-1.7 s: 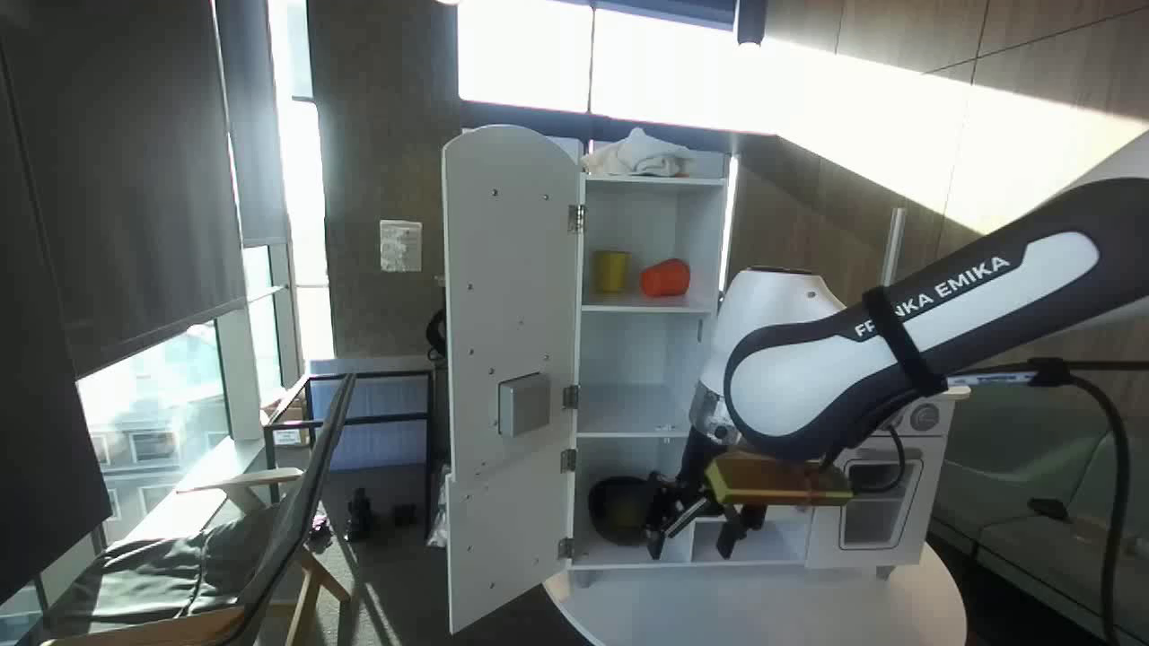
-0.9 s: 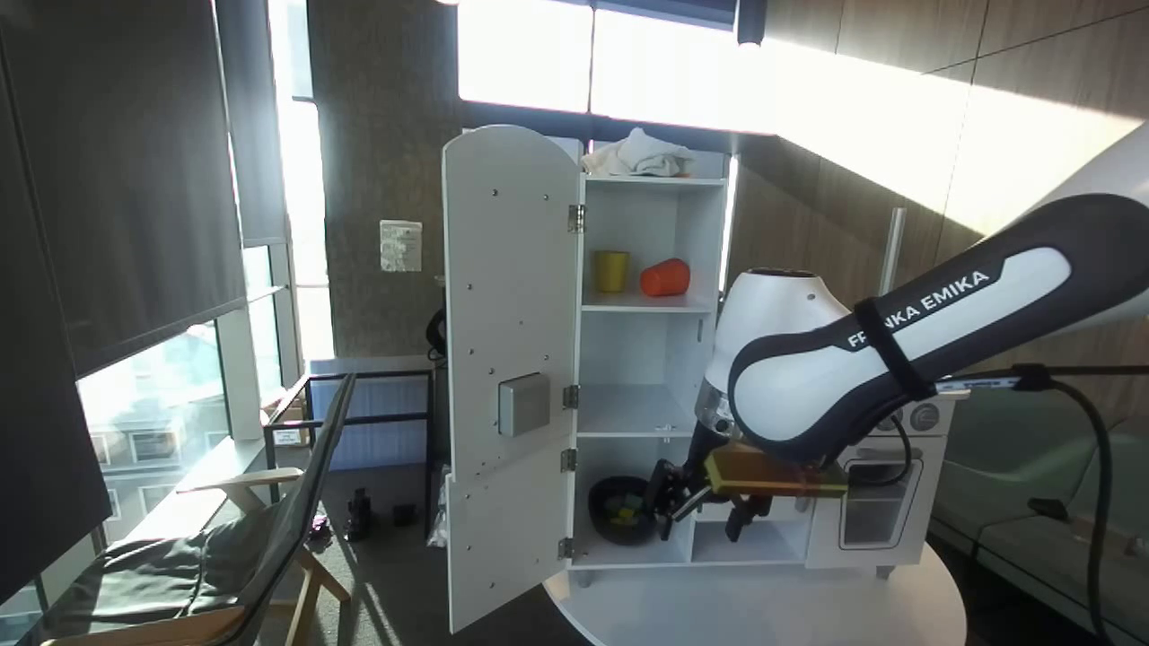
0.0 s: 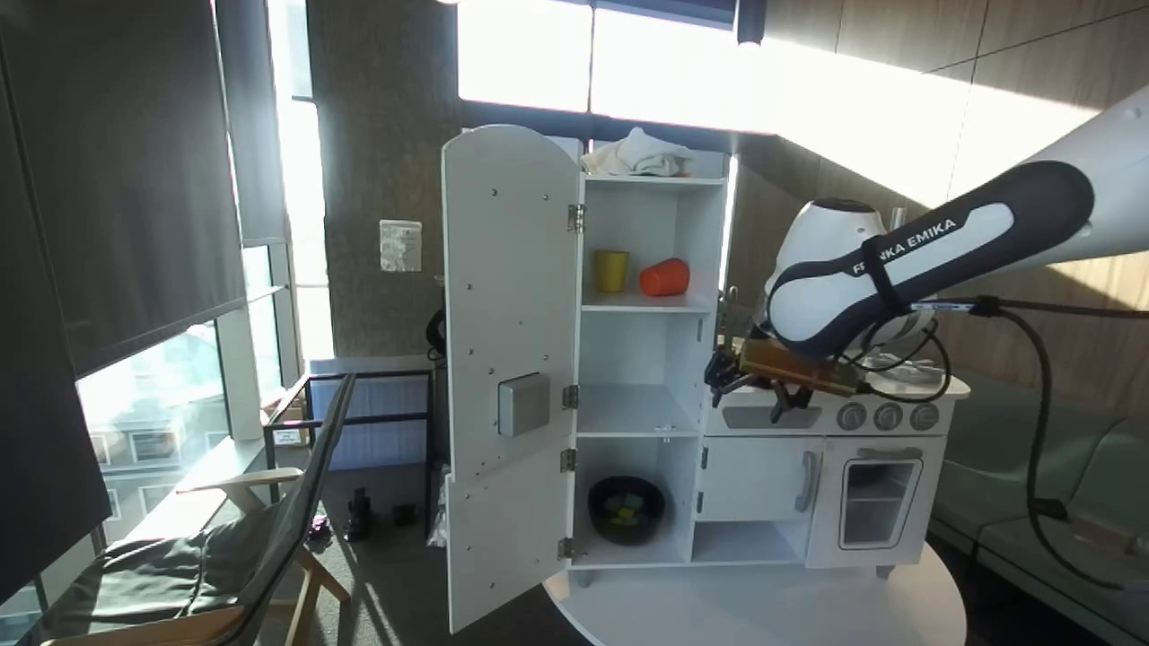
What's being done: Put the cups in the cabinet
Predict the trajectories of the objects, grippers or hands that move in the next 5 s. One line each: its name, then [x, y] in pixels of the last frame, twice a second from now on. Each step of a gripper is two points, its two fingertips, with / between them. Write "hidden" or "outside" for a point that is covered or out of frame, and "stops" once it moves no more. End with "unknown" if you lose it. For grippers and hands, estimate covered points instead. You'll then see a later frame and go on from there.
yellow plastic cup: hidden [774, 362] [774, 362] [774, 362] [774, 362] [777, 357] [783, 347] [789, 336] [791, 347] [793, 364] [754, 349]
gripper: [771, 419]/[717, 405] [784, 375]/[732, 363] [779, 376]/[727, 363] [808, 349]/[757, 337] [810, 343]/[762, 333] [804, 361]/[761, 351] [791, 364]/[758, 352] [807, 345]/[773, 332] [833, 328]/[796, 314] [822, 367]/[778, 353] [795, 362]/[748, 350]

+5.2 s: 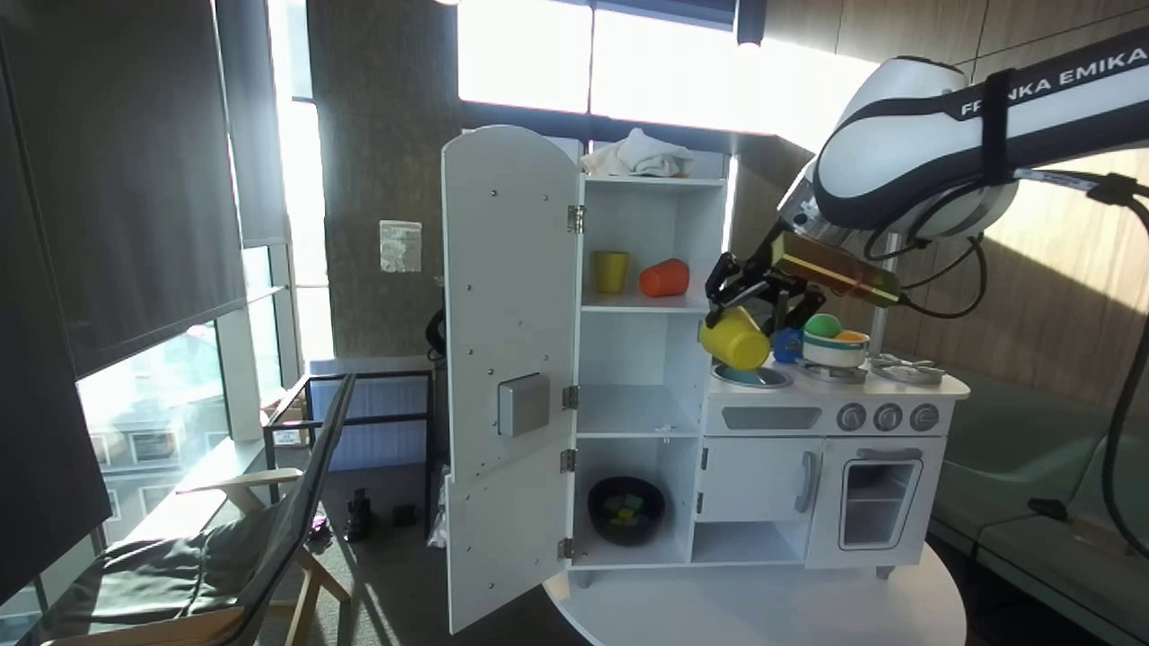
yellow plastic cup: [734, 339] [651, 283] [648, 249] [643, 263] [646, 271] [649, 277] [631, 282] [609, 282] stops
gripper: [758, 341]/[713, 326] [670, 284]/[632, 262] [666, 252]/[636, 228] [659, 265]/[633, 241] [667, 274]/[639, 246] [667, 286]/[636, 256] [670, 268]/[641, 235] [682, 286]/[648, 256] [740, 300]/[697, 273] [814, 310]/[765, 293] [838, 324]/[787, 323]

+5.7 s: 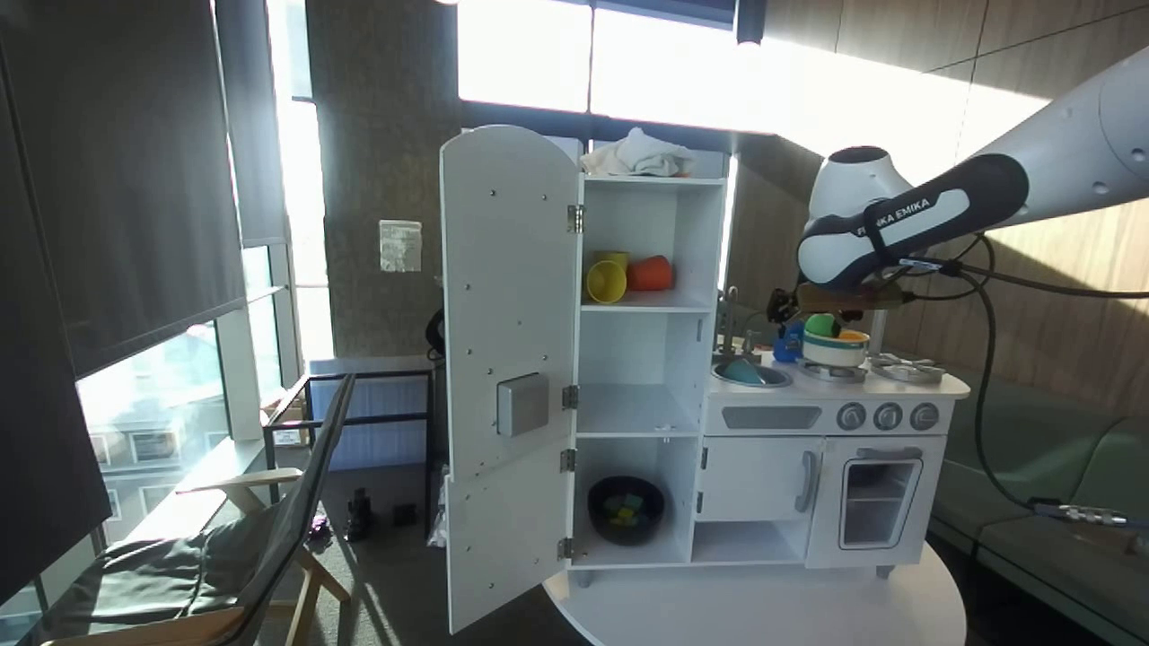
gripper: [833, 333]/[783, 335] [811, 343]/[769, 353] [783, 349]/[748, 362] [771, 363]/[738, 375] [773, 374]/[746, 383] [772, 378]/[750, 382] [764, 356]/[761, 356] [763, 351]/[741, 351] [765, 352]/[725, 350] [785, 355]/[743, 353] [793, 360]/[752, 361]

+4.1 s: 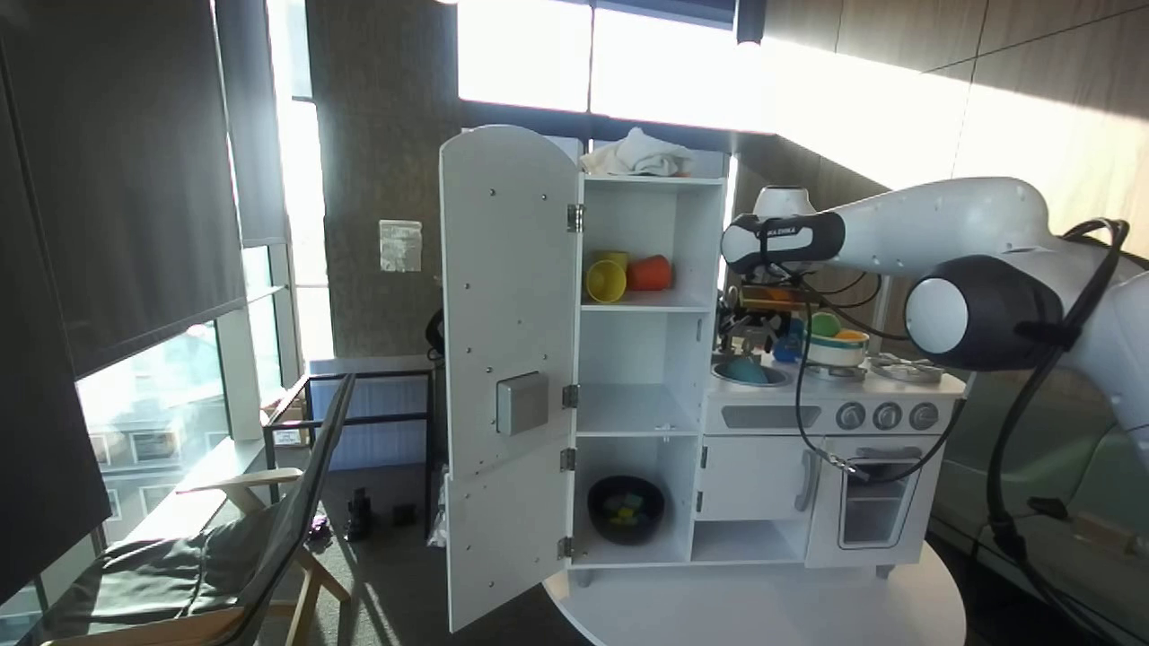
orange plastic cup: [650, 275] [651, 275] [652, 275] [654, 275] [656, 277] [660, 278] [663, 280] [667, 282] [669, 313] [671, 368] hidden
light blue cup: [745, 371] [745, 371] [745, 371] [746, 372] [749, 373] [750, 373] [754, 361] [758, 349] [783, 329] [828, 303] [835, 311]
gripper: [767, 351]/[727, 349] [791, 358]/[749, 356] [791, 361]/[751, 362] [786, 367]/[749, 370] [774, 384]/[738, 387] [768, 389]/[739, 391] [766, 389]/[740, 390] [770, 360]/[743, 359] [791, 330]/[761, 328] [848, 306]/[812, 309] [871, 306]/[830, 314]

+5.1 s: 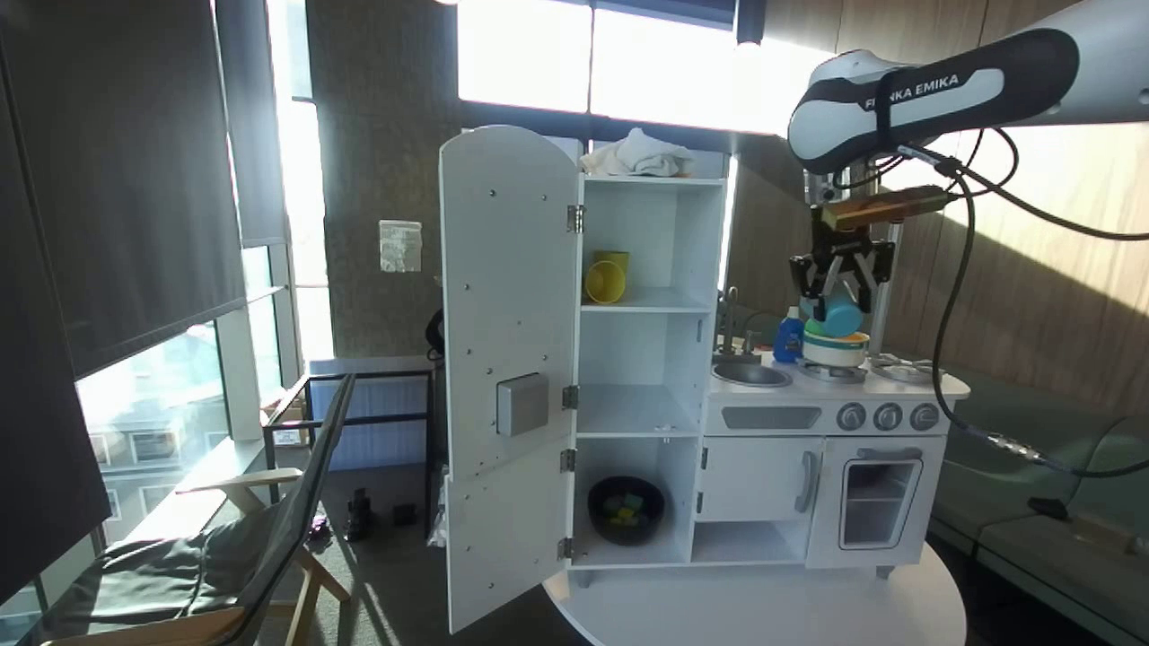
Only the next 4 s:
light blue cup: [837, 314] [771, 313] [711, 298] [683, 277] [668, 265] [675, 249] [689, 242] [685, 255] [673, 280]
gripper: [865, 310]/[824, 318] [800, 312]/[764, 320] [737, 305]/[702, 306] [700, 286]/[666, 278] [680, 280]/[650, 268] [681, 269]/[653, 257] [699, 264]/[670, 256] [693, 283]/[664, 278] [683, 300]/[655, 293]

